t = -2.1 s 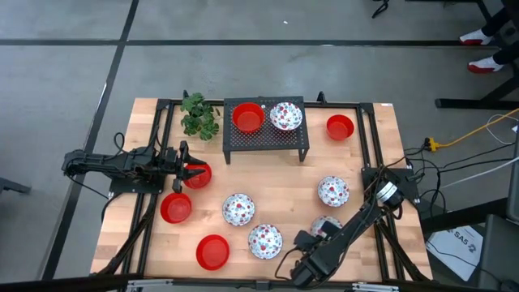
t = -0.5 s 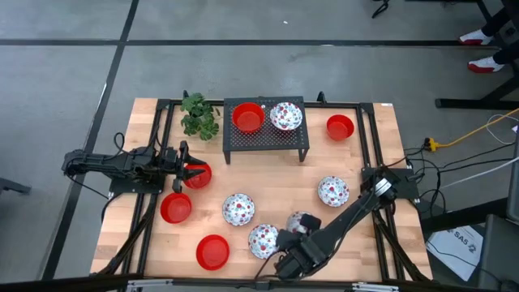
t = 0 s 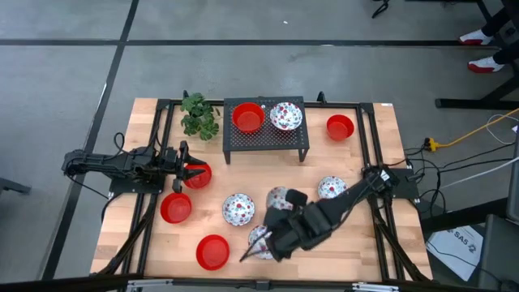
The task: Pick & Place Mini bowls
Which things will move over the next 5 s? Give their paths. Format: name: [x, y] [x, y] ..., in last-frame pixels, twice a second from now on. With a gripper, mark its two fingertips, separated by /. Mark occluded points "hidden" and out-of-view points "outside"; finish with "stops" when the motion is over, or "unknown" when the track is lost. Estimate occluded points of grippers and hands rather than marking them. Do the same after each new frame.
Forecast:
floral patterned mini bowl: [281, 202] [268, 172] [265, 140] [270, 114] [278, 106] hidden hidden hidden hidden hidden hidden
robot's right gripper: [276, 220]/[276, 219] [266, 190]/[267, 190] [258, 161]/[258, 160] [271, 128]/[271, 127] [282, 121]/[282, 120] [286, 125]/[286, 124] stops

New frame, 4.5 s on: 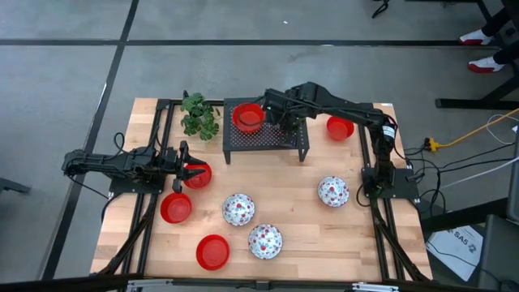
robot's right gripper: [285, 123]/[286, 122] [285, 124]/[286, 121] [286, 125]/[287, 116] [278, 124]/[281, 115] [279, 143]/[280, 133] [273, 165]/[274, 155] [269, 182]/[269, 171] [256, 198]/[256, 186] [249, 198]/[247, 187] [251, 202]/[243, 195] [253, 209]/[245, 203]

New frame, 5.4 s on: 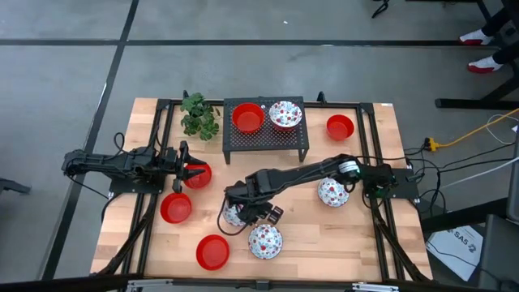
floral patterned mini bowl: [238, 211] [235, 210] [233, 209] [235, 207] [237, 205] [237, 200] [236, 193] [236, 185] [239, 171] [247, 147] [265, 116]
robot's right gripper: [257, 212]/[249, 207] [251, 211]/[244, 206] [248, 213]/[241, 208] [241, 212]/[238, 210] [240, 211]/[240, 210] [243, 208]/[243, 207] [245, 204]/[245, 203] [244, 198]/[244, 197] [248, 187]/[248, 186] [256, 166]/[255, 165] [266, 131]/[266, 130]

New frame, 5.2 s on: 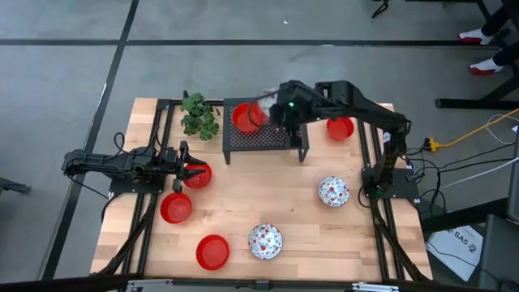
floral patterned mini bowl: [274, 103] [283, 97] [289, 94] [287, 101] [287, 108] [286, 112] stops
robot's right gripper: [274, 120]/[274, 119] [288, 107]/[288, 106] [287, 108]/[287, 108] [285, 113]/[285, 113] [286, 118]/[286, 117] [284, 127]/[285, 125] [282, 126]/[282, 124] [283, 125]/[284, 117] [274, 132]/[275, 123] [256, 175]/[255, 165] [265, 237]/[263, 226]

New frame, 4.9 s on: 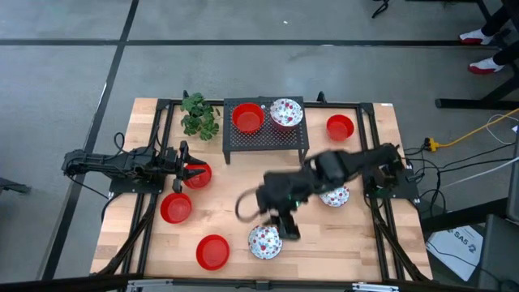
floral patterned mini bowl: [265, 241] [265, 241] [265, 241] [265, 241] [265, 241] [263, 238] [263, 244] [262, 245] [259, 242] [258, 232] [255, 217]
robot's right gripper: [261, 223]/[259, 213] [271, 273]/[268, 262] [268, 268]/[265, 258] [266, 263]/[263, 254] [266, 262]/[264, 253] [263, 255]/[263, 255] [263, 260]/[263, 259] [263, 263]/[263, 262] [261, 262]/[260, 261] [259, 252]/[259, 252] [255, 236]/[255, 235]

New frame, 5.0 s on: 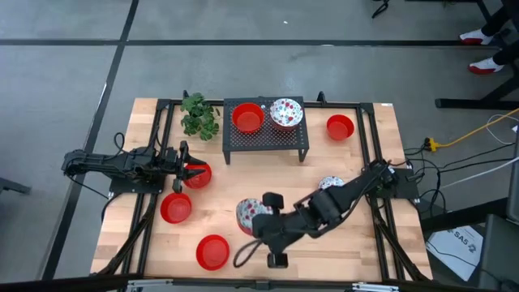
floral patterned mini bowl: [255, 217] [247, 197] [246, 177] [252, 143] [265, 114] [276, 101] [285, 91] [285, 93] [287, 97] [287, 103] [287, 105]
robot's right gripper: [255, 236]/[255, 235] [248, 216]/[248, 215] [248, 196]/[248, 195] [253, 162]/[253, 161] [262, 133]/[262, 132] [272, 110]/[273, 110] [279, 105]/[279, 105] [280, 107]/[280, 106] [282, 110]/[282, 109] [282, 114]/[282, 114] [282, 117]/[282, 116]

